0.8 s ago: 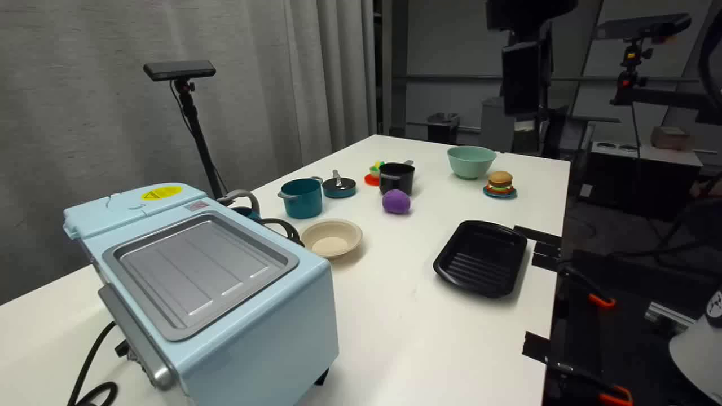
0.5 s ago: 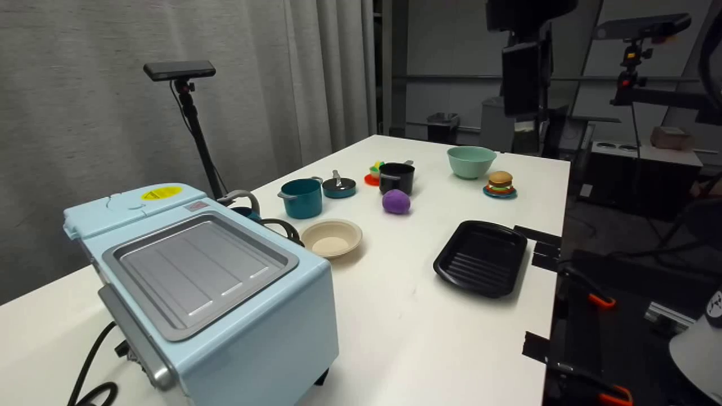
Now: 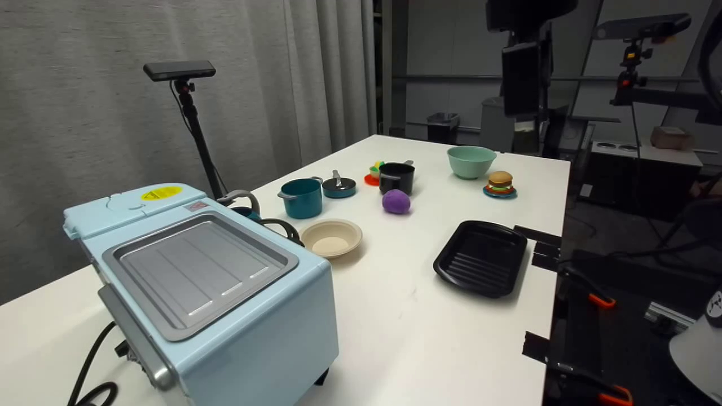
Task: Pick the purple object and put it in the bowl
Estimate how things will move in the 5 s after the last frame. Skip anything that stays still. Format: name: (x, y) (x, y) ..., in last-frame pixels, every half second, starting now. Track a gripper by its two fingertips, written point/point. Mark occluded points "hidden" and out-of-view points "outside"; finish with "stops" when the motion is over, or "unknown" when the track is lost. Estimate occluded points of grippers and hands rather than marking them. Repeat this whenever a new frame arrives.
gripper: (535, 119)/(525, 148) (535, 119)/(525, 148) (535, 119)/(525, 148) (526, 114)/(514, 137) (480, 124)/(463, 135) (420, 163)/(393, 176) (415, 163)/(387, 175) (422, 151)/(398, 167) (404, 157)/(379, 170) (392, 178)/(367, 191) (402, 187)/(378, 199)

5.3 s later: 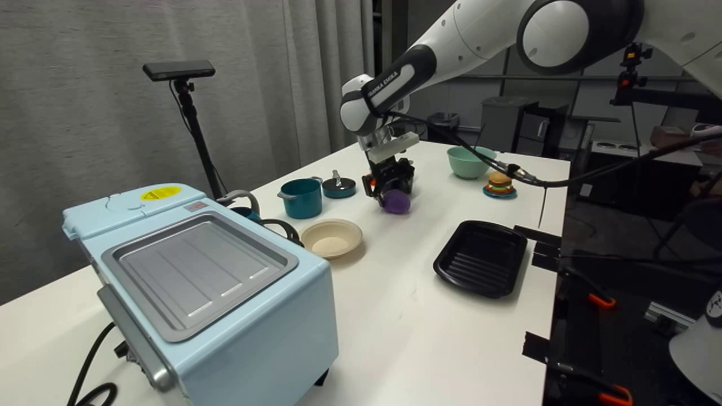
purple plush ball: (396, 202) (392, 199) (369, 168) (344, 160) (335, 187) (340, 208) (333, 218) (325, 229) stops
gripper: (408, 192)/(385, 205) (401, 201)/(389, 207) (376, 168)/(368, 171) (344, 161)/(336, 163) (337, 192)/(329, 194) (345, 213)/(338, 216) (343, 215)/(330, 221) (342, 200)/(312, 213) stops

